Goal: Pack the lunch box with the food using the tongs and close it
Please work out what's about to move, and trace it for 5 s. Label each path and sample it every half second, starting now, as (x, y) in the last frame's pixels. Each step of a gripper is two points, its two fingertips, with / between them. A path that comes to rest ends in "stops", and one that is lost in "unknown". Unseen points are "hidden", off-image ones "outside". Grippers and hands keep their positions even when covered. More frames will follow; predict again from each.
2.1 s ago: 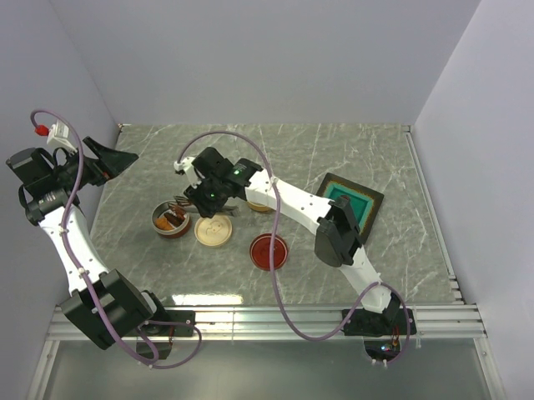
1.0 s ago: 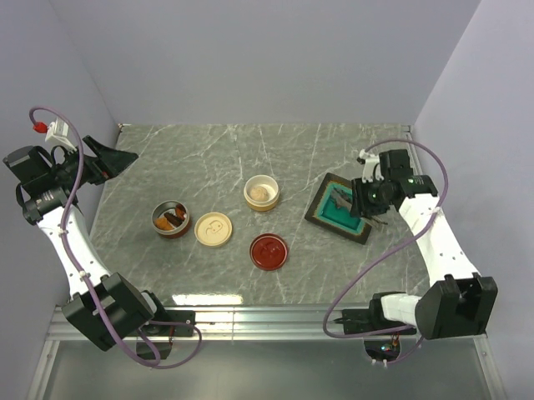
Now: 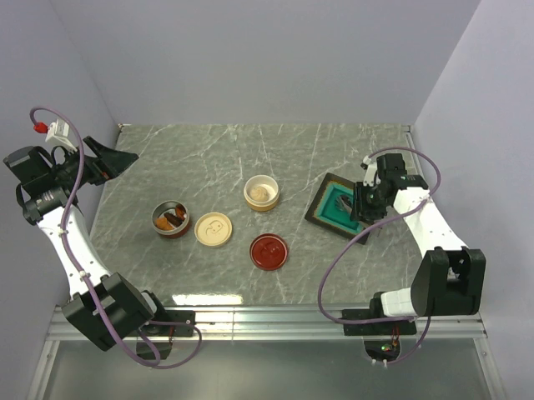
metal tongs: (358, 213) (357, 211) (297, 206) (233, 205) (199, 210) (200, 212) (203, 214) (203, 212) (205, 209) (204, 205) (200, 202)
reddish-brown food piece: (342, 202) (337, 198) (262, 192) (191, 198) (161, 208) (168, 211) (173, 213) (175, 213) stops
robot's right gripper: (352, 219)/(361, 219) (353, 218)/(359, 218) (304, 217)/(308, 213) (225, 218)/(226, 212) (201, 218)/(203, 212) (201, 219)/(203, 214) (203, 220)/(206, 215) (204, 220)/(208, 211) (207, 216)/(210, 210) (207, 214)/(211, 206) (201, 213)/(205, 205)

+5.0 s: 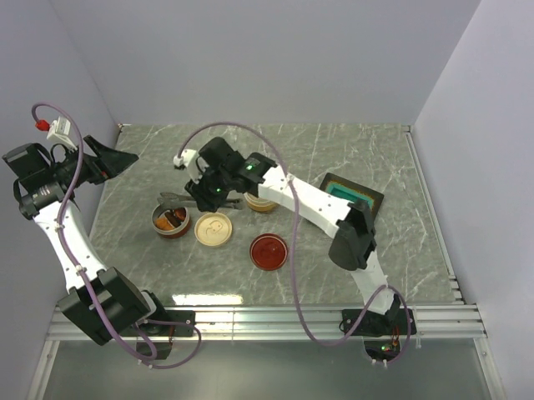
metal tongs: (199, 202) (282, 175) (340, 187) (357, 212) (357, 219) (356, 216) stops
robot's left gripper: (122, 162)/(136, 156) (126, 174)/(143, 172) (131, 181)/(149, 181) (134, 184)/(152, 186) (134, 184)/(152, 186) (134, 184)/(153, 186) (132, 180)/(152, 183) (135, 190)/(154, 194) (138, 197)/(158, 206) (141, 197)/(160, 208) (143, 198)/(162, 209)
robot's right gripper: (201, 209)/(205, 201) (281, 169)/(287, 163) (353, 205)/(361, 203) (353, 219)/(361, 217) (352, 227)/(363, 223) (350, 225)/(368, 218) (353, 217)/(374, 209) (319, 208)/(336, 188) (282, 273)/(281, 251) (268, 277)/(265, 261) (264, 272)/(263, 270)

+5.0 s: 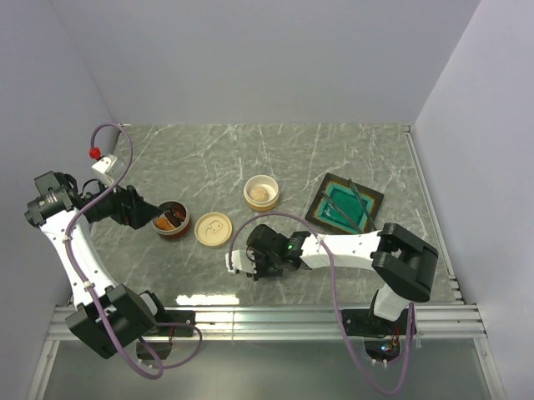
round red lid: (266, 252) (260, 245) (247, 209) (236, 196) (242, 182) (242, 177) (232, 186) (224, 190) stops
robot's left gripper: (143, 198)/(162, 209) (143, 195)/(162, 205) (157, 192)/(174, 208) (177, 207)/(184, 218) (154, 160)/(171, 174) (215, 180)/(220, 202) (222, 182)/(224, 201) (224, 185)/(224, 203) (226, 190)/(225, 203) (226, 193)/(225, 202) (226, 196)/(226, 197)
robot's right gripper: (264, 272)/(263, 270) (255, 269)/(255, 269) (244, 217)/(244, 217) (239, 214)/(239, 214) (245, 202)/(245, 202) (247, 197)/(247, 197) (242, 206)/(242, 206) (236, 213)/(236, 213) (233, 216)/(233, 216) stops

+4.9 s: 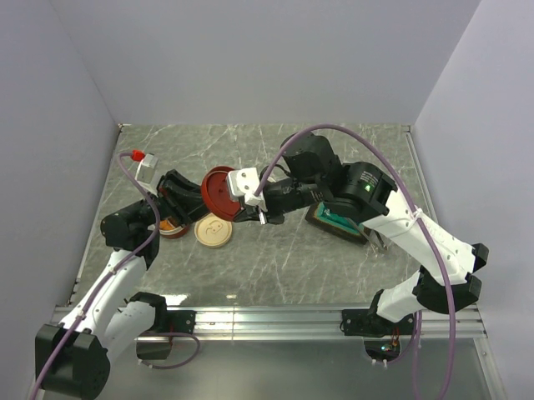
round red lid: (221, 193) (229, 183) (203, 183) (177, 212) (162, 220) (163, 217) (168, 217) stops
robot's left gripper: (226, 195)/(225, 199) (227, 186)/(227, 186) (196, 188)/(196, 189) (172, 214)/(172, 215) (158, 217)/(159, 218) (160, 213)/(161, 214) (166, 213)/(167, 215) (171, 211)/(174, 214) (169, 211)/(173, 215) (164, 210)/(169, 214) (159, 214)/(163, 218)
robot's right gripper: (233, 219)/(233, 219) (243, 220)/(242, 198) (282, 200)/(289, 180) (288, 208)/(295, 190) (290, 212)/(297, 195) stops

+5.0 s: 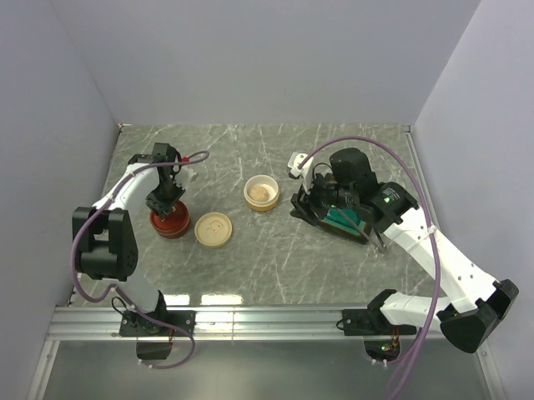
robot's left gripper: (159, 214)/(163, 218) (158, 215)/(163, 218) (155, 209)/(161, 213) (156, 205)/(164, 209) (152, 194)/(158, 197) (153, 203)/(156, 205) (159, 206)/(162, 207) (164, 211)/(169, 214) (181, 200)/(189, 211) (215, 227)/(217, 243) (223, 237)/(224, 249)
robot's right gripper: (291, 213)/(298, 196) (291, 214)/(298, 198) (292, 215)/(299, 198) (292, 214)/(299, 198) (292, 215)/(299, 198) (293, 214)/(300, 198) (293, 214)/(300, 198) (293, 214)/(300, 198) (294, 218)/(305, 196) (313, 209)/(330, 197) (316, 205)/(333, 196)

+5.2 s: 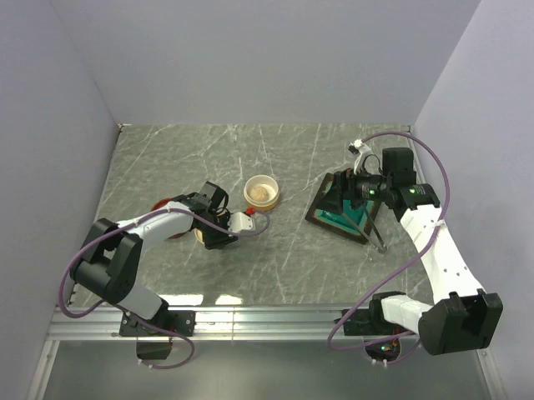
round cream lid: (214, 229) (222, 227) (232, 218) (241, 201) (236, 193) (229, 188) (224, 179) (225, 166) stops
robot's left gripper: (221, 239)/(222, 248) (224, 247)/(225, 248) (229, 244)/(229, 244) (238, 208)/(238, 208) (238, 227)/(238, 227) (225, 211)/(225, 211) (220, 201)/(220, 201) (226, 169)/(226, 169) (223, 153)/(223, 153) stops
robot's right gripper: (317, 204)/(333, 195) (317, 203)/(332, 194) (316, 201)/(332, 193) (312, 178)/(326, 169) (281, 179)/(288, 167) (268, 160)/(270, 153) (253, 177)/(256, 166) (264, 175)/(277, 155) (249, 178)/(265, 158) (235, 178)/(251, 158) (225, 182)/(241, 161)

